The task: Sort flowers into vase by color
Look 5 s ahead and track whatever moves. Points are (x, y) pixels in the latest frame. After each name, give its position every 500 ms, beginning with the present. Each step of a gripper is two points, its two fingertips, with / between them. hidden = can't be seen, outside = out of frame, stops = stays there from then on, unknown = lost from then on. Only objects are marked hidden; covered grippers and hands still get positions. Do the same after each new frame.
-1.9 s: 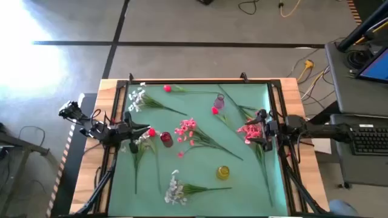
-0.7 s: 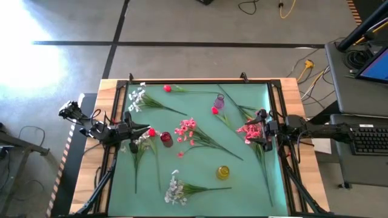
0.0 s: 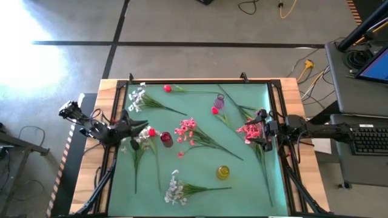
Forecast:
white flower bunch: (139, 155) (139, 155) (139, 155) (139, 155) (139, 155) (139, 155) (139, 155) (139, 155) (140, 155) (142, 154) (138, 146)
robot's left gripper: (147, 121)/(148, 122) (139, 110)/(139, 111) (145, 114)/(145, 114) (151, 131)/(151, 131) (145, 149)/(145, 149) (141, 153)/(144, 155) (134, 154)/(142, 157) (130, 160)/(138, 162) (134, 162)/(140, 164) (137, 161)/(137, 161) (134, 154)/(134, 154)
robot's right gripper: (246, 140)/(244, 127) (244, 130)/(244, 120) (245, 119)/(247, 112) (246, 115)/(248, 110) (245, 119)/(246, 113) (243, 119)/(247, 113) stops

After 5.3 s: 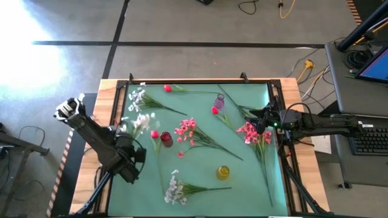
white flower bunch: (135, 140) (150, 125) (169, 124) (179, 132) (159, 123) (156, 122) (157, 123) (158, 127) (160, 132) (163, 134) (168, 133)
robot's left gripper: (129, 146)/(129, 146) (145, 135)/(145, 135) (166, 138)/(166, 138) (190, 134)/(190, 134) (167, 122)/(167, 122) (162, 123)/(162, 123) (164, 127)/(164, 127) (164, 127)/(164, 130) (166, 128)/(166, 136) (164, 130)/(166, 140) (155, 134)/(157, 144)
robot's right gripper: (242, 119)/(247, 113) (243, 119)/(248, 113) (243, 119)/(248, 112) (243, 119)/(248, 112) (243, 113)/(251, 108) (244, 110)/(252, 106) (244, 110)/(252, 106) (244, 110)/(252, 106) (244, 111)/(251, 108) (242, 117)/(248, 112) (238, 120)/(243, 115)

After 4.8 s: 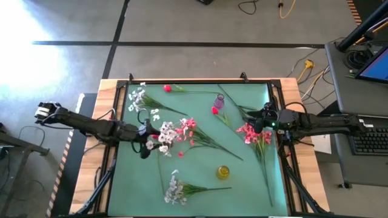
white flower bunch: (166, 134) (171, 130) (174, 127) stops
red tulip: (231, 127) (231, 127) (231, 127) (231, 127) (231, 127) (231, 127) (231, 127) (231, 127) (230, 128) (226, 126) (219, 123)
robot's left gripper: (162, 135)/(162, 146) (152, 132)/(154, 142) (147, 130)/(150, 139) (145, 123)/(150, 132) (141, 126)/(146, 134) (141, 125)/(146, 133) (140, 121)/(146, 129) stops
robot's right gripper: (240, 120)/(245, 115) (237, 122)/(245, 116) (232, 127)/(240, 121) (230, 132)/(238, 126) (228, 132)/(236, 124) (226, 130)/(234, 122) (222, 127)/(229, 118) (223, 127)/(230, 119) (225, 126)/(228, 123) (224, 127)/(225, 126) (220, 122)/(220, 122)

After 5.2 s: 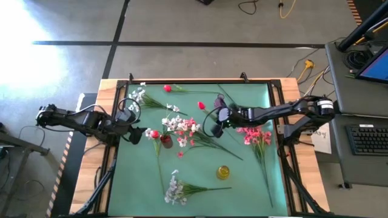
red tulip: (217, 121) (207, 114) (210, 105) (219, 126) (229, 147) (230, 161) (222, 165) (218, 166) (210, 169) stops
robot's right gripper: (213, 119)/(213, 119) (204, 112)/(204, 112) (210, 106)/(210, 105) (228, 134)/(228, 134) (235, 159)/(235, 158) (227, 164)/(227, 164) (221, 165)/(220, 164) (221, 167)/(219, 163) (224, 150)/(225, 144) (218, 141)/(221, 132) (219, 134)/(224, 126)

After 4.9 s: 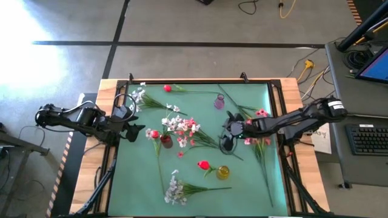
pink flower bunch: (259, 158) (259, 158) (259, 158) (259, 158) (259, 158) (259, 158) (258, 158) (256, 158) (256, 151) (257, 134) (250, 90)
robot's right gripper: (218, 135)/(222, 127) (232, 125)/(238, 120) (232, 138)/(239, 133) (253, 155)/(263, 149) (256, 161)/(267, 156) (255, 161)/(266, 157) (256, 161)/(263, 158) (257, 161)/(258, 161) (260, 160)/(260, 160) (259, 141)/(259, 141) (238, 98)/(238, 97)

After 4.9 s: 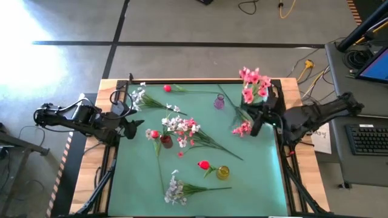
pink flower bunch: (251, 95) (245, 70) (241, 68) (234, 72) (233, 75) (236, 77) (238, 78) (239, 78) (239, 79) (239, 79) (241, 82)
robot's left gripper: (138, 112)/(144, 121) (138, 112)/(144, 120) (138, 112)/(144, 120) (138, 112)/(144, 120) (138, 112)/(144, 120) (138, 112)/(144, 121) (130, 113)/(137, 119) (132, 119)/(138, 128) (128, 127)/(136, 133) (129, 135)/(139, 141) (132, 148)/(143, 152)
robot's right gripper: (240, 104)/(240, 104) (233, 77)/(233, 77) (231, 75)/(231, 75) (225, 79)/(225, 79) (223, 82)/(226, 80) (226, 87)/(232, 82) (230, 96)/(236, 90) (229, 100)/(235, 94) (232, 104)/(238, 97) (237, 109)/(243, 103) (240, 113)/(246, 108)

